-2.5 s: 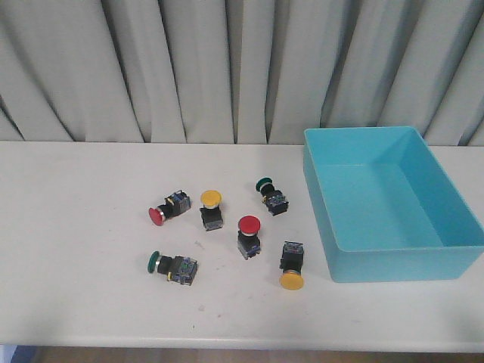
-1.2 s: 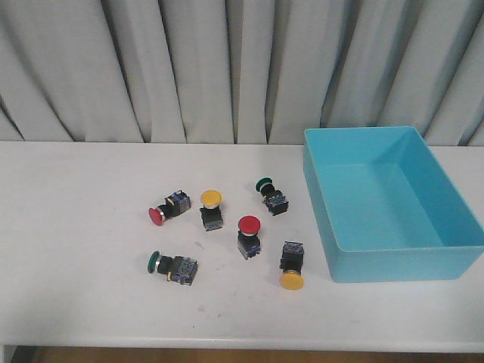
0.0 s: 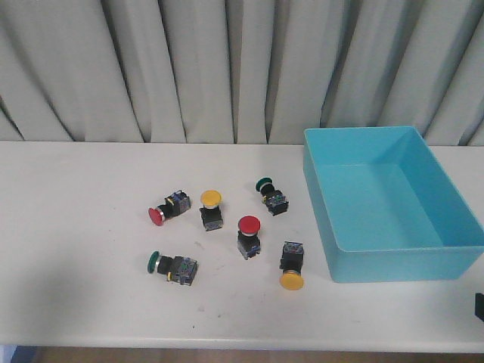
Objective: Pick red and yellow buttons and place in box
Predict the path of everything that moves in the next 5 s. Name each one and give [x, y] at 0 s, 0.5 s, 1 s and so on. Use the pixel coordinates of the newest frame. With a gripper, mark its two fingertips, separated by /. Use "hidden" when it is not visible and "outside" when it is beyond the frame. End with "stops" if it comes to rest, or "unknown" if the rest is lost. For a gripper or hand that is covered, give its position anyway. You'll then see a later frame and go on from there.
red push button: [249, 237] [249, 237] [249, 237] [249, 237] [249, 237] [249, 237] [253, 205] [187, 183] [174, 225] [225, 224] [235, 226]
robot's left gripper: outside outside/[39, 244] [162, 216]/[182, 246] [240, 209]/[256, 232] [257, 214]/[272, 236] [257, 223]/[269, 241] [262, 192]/[273, 207] [198, 150]/[213, 163] [165, 207]/[183, 217] [220, 198]/[235, 204] [229, 199]/[244, 203]
robot's right gripper: outside outside outside outside outside outside outside outside [439, 293]/outside [344, 284]/[367, 250] [232, 275]/[253, 224]

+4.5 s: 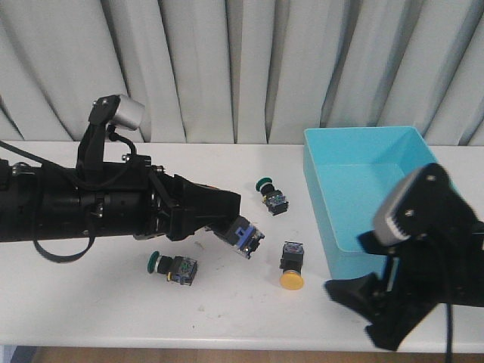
red push button: [226, 224] [235, 226] [235, 226] [234, 226] [317, 181] hidden hidden hidden [401, 228] hidden hidden
robot's left gripper: [220, 197]/[236, 203] [229, 199]/[244, 203] [230, 199]/[244, 204] [230, 217]/[250, 235] [196, 244]/[212, 287] [142, 246]/[156, 286] [140, 245]/[156, 284] [140, 244]/[156, 284] [140, 244]/[156, 284] [143, 231]/[160, 269] [173, 203]/[188, 234]
robot's right gripper: [340, 285]/[363, 251] [231, 274]/[252, 224] [233, 250]/[245, 224] [233, 248]/[245, 225] [292, 205]/[306, 187] [403, 189]/[419, 184] [401, 213]/[417, 212] [390, 229]/[409, 227] [387, 205]/[413, 203] [340, 208]/[366, 195] [352, 245]/[378, 227]

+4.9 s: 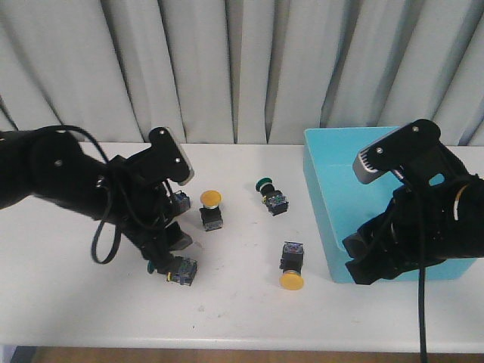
yellow push button: [212, 210] [212, 210] [212, 210] [211, 187] [171, 174] [168, 184] [202, 205] [236, 227] [244, 231] stops
robot's left gripper: [165, 211]/[181, 243] [197, 188]/[207, 214] [212, 204]/[220, 225] [213, 203]/[221, 214] [194, 130]/[209, 139] [104, 209]/[124, 221] [205, 228]/[221, 236] [241, 228]/[254, 228] [242, 230]/[256, 228] stops
robot's right gripper: [353, 244]/[378, 227] [352, 245]/[377, 227] [352, 245]/[377, 227] [352, 245]/[377, 227] [354, 245]/[379, 226] [357, 248]/[382, 229] [328, 264]/[349, 233] [283, 271]/[293, 230] [246, 260]/[254, 214] [252, 262]/[261, 218] [254, 257]/[260, 225]

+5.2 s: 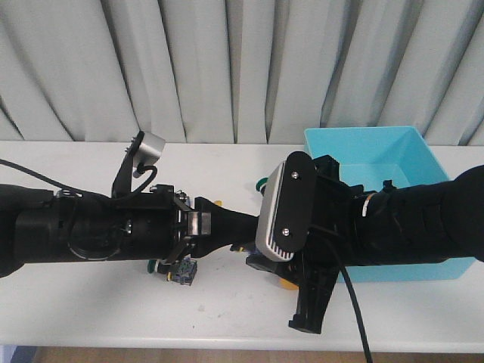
yellow push button: [245, 231] [249, 230] [323, 195] [393, 179] [379, 189] [367, 198] stops
robot's left gripper: [244, 231]/[257, 229] [242, 238]/[266, 239] [210, 269]/[233, 294] [173, 243]/[196, 274] [167, 235]/[189, 268] [167, 235]/[189, 268] [166, 233]/[189, 266] [166, 230]/[188, 263] [167, 239]/[189, 271] [173, 246]/[184, 262] [178, 254]/[178, 254]
robot's right gripper: [254, 257]/[260, 225] [256, 258]/[262, 227] [310, 230]/[322, 205] [413, 206]/[436, 202] [370, 196]/[389, 194] [359, 208]/[376, 205] [361, 177]/[384, 174] [392, 193]/[421, 189] [473, 295]/outside outside outside

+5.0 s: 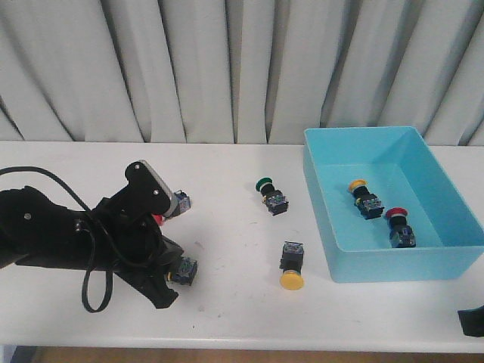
robot's left gripper: [178, 254]/[178, 254] [178, 254]/[178, 254] [148, 225]/[148, 225] outside outside outside outside stops

